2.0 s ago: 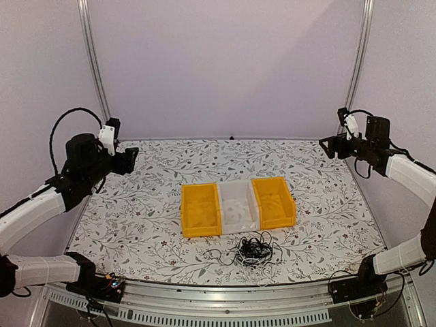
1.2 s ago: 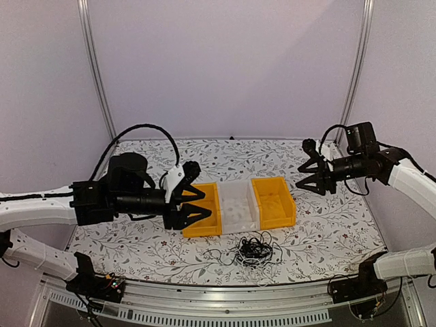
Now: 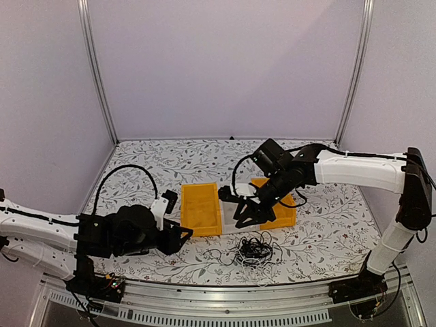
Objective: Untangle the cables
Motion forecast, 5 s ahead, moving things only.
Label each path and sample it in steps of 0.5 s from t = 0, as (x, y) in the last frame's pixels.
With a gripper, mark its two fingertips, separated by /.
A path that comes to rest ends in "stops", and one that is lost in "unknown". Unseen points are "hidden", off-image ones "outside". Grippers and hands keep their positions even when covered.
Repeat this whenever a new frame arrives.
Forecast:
white cable: (251, 256) (251, 256) (250, 256) (246, 253) (239, 247) (240, 209) (243, 229) (243, 225) (243, 222) (263, 171) (251, 187)
white cable: (256, 263) (256, 263) (256, 263) (253, 261) (245, 259) (243, 255) (249, 260) (249, 259) (249, 259) (257, 250) (254, 255)
white cable: (253, 259) (253, 259) (253, 258) (249, 256) (241, 254) (237, 257) (239, 261) (239, 262) (239, 262) (245, 258) (243, 261)
thick black cable: (254, 249) (254, 249) (254, 249) (250, 249) (238, 250) (227, 263) (223, 266) stops
thin black cable: (251, 251) (251, 251) (251, 251) (248, 251) (241, 250) (248, 245) (251, 250) (250, 249) (250, 248) (270, 228) (258, 239)
robot's left gripper: (180, 226)/(192, 232) (167, 216)/(180, 220) (170, 218)/(184, 224) (202, 224)/(214, 239) (225, 222)/(231, 230) (241, 230)/(243, 233) (220, 219)/(231, 230) (233, 222)/(243, 237) (248, 225)/(254, 232) (257, 250)/(258, 252) (245, 259)/(246, 261)
robot's right gripper: (237, 227)/(236, 219) (236, 241)/(234, 232) (232, 234)/(232, 234) (231, 229)/(231, 229) (233, 228)/(233, 228) (242, 177)/(242, 177) (251, 202)/(251, 202) (247, 198)/(247, 198) (246, 196)/(246, 196) (271, 129)/(271, 129) (264, 143)/(264, 143)

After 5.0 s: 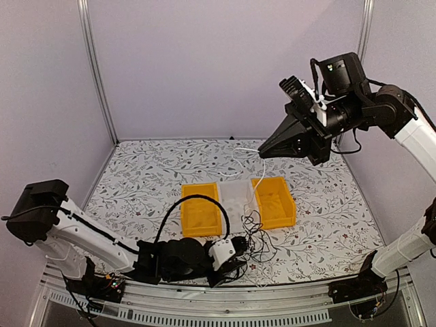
white cable: (250, 188) (252, 210) (254, 214) (256, 211) (271, 163) (304, 83) (286, 117) (283, 156) (279, 184) (276, 197) (274, 203)
thin black cable: (258, 240) (256, 247) (255, 250) (255, 251) (257, 252) (258, 262) stops
robot's left gripper: (242, 256)/(245, 264) (232, 227)/(243, 241) (236, 225)/(246, 241) (250, 235)/(251, 240) (250, 252)/(250, 253) (243, 265)/(243, 266) (242, 261)/(245, 273) (234, 234)/(244, 254) (208, 220)/(221, 237) (195, 211)/(209, 226) (179, 197)/(194, 209)
robot's right gripper: (261, 152)/(261, 152) (258, 189)/(258, 189) (263, 186)/(263, 186) (266, 185)/(266, 185) (283, 122)/(283, 122) (328, 26)/(328, 26) (301, 56)/(301, 56) (290, 121)/(290, 121) (284, 149)/(284, 149) (278, 168)/(278, 168) (278, 189)/(278, 189)

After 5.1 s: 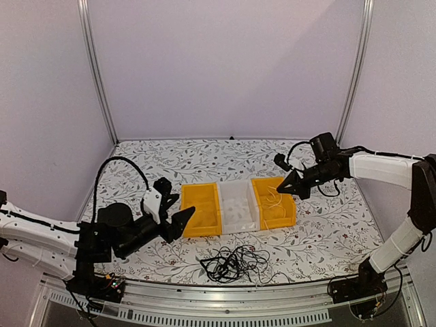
white cable: (256, 264) (256, 264) (256, 264) (256, 264) (256, 264) (256, 264) (256, 264) (257, 259) (262, 243) (271, 204) (277, 182)
thin black cable: (255, 264) (255, 264) (255, 264) (255, 264) (255, 264) (255, 264) (255, 264) (252, 265) (249, 268) (252, 273) (253, 275)
robot's left gripper: (179, 197)/(194, 209) (192, 199)/(207, 211) (195, 199)/(210, 212) (217, 217)/(226, 234) (243, 235)/(250, 254) (229, 244)/(234, 254) (224, 246)/(229, 256) (230, 236)/(238, 254) (257, 229)/(266, 246) (268, 243)/(270, 249) (260, 254)/(260, 255)
robot's right gripper: (278, 190)/(278, 190) (274, 201)/(274, 201) (276, 189)/(278, 181) (274, 212)/(273, 203) (282, 250)/(279, 240) (281, 263)/(276, 252) (272, 267)/(269, 257) (269, 259)/(269, 259) (269, 244)/(269, 244) (279, 182)/(278, 182) (306, 128)/(306, 127)

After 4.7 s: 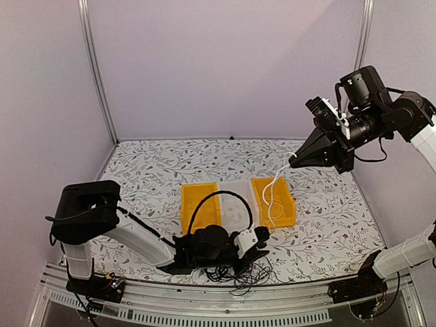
white cable: (275, 191) (278, 178) (281, 165) (279, 177) (275, 191) (272, 198) stops
robot's left gripper: (266, 247)/(268, 252) (259, 250)/(261, 255) (254, 237)/(261, 252) (244, 227)/(253, 242) (236, 222)/(246, 236) (224, 217)/(236, 230) (222, 217)/(234, 229) (219, 220)/(231, 231) stops
robot's right gripper: (291, 164)/(291, 163) (313, 115)/(313, 114) (297, 139)/(297, 139) (289, 155)/(289, 154) (284, 172)/(284, 172) (276, 197)/(276, 196) (277, 202)/(277, 201) (277, 210)/(277, 210) (277, 204)/(277, 204) (278, 200)/(281, 191) (276, 209)/(276, 201)

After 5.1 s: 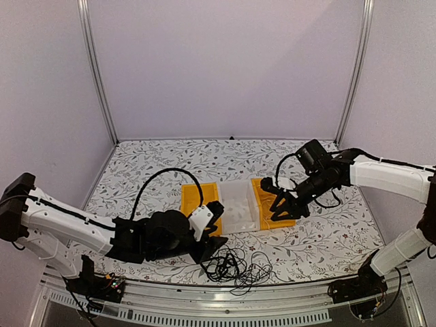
robot's left gripper: (217, 229)/(227, 240) (236, 249)/(242, 264) (247, 249)/(252, 262) (244, 252)/(249, 264) (242, 252)/(247, 264) (241, 252)/(246, 265) (240, 252)/(245, 264) (238, 250)/(244, 262) (246, 242)/(253, 256) (256, 247)/(259, 255) (252, 251)/(252, 251)
robot's right gripper: (272, 219)/(272, 211) (265, 245)/(262, 238) (267, 249)/(265, 242) (271, 254)/(267, 243) (274, 262)/(270, 251) (271, 263)/(267, 254) (269, 263)/(266, 256) (265, 255)/(265, 255) (270, 246)/(269, 242) (279, 234)/(278, 228) (278, 236)/(276, 228)

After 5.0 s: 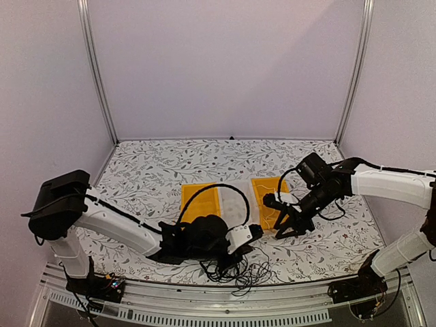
white cable: (249, 269) (251, 272) (251, 272) (251, 272) (249, 256) (244, 214) (240, 141) (248, 155) (247, 153) (244, 149) (247, 153)
robot's left gripper: (251, 250)/(251, 251) (252, 258)/(252, 258) (249, 254)/(250, 254) (249, 252)/(249, 253) (245, 255)/(245, 257) (241, 256)/(242, 258) (240, 257)/(240, 258) (227, 238)/(235, 252) (213, 215)/(227, 231) (225, 206)/(239, 222) (228, 192)/(242, 205)
robot's right gripper: (277, 237)/(276, 228) (270, 254)/(268, 247) (266, 267)/(264, 260) (260, 265)/(260, 264) (257, 247)/(257, 247) (256, 195)/(256, 195) (274, 120)/(274, 120) (262, 129)/(262, 129) stops

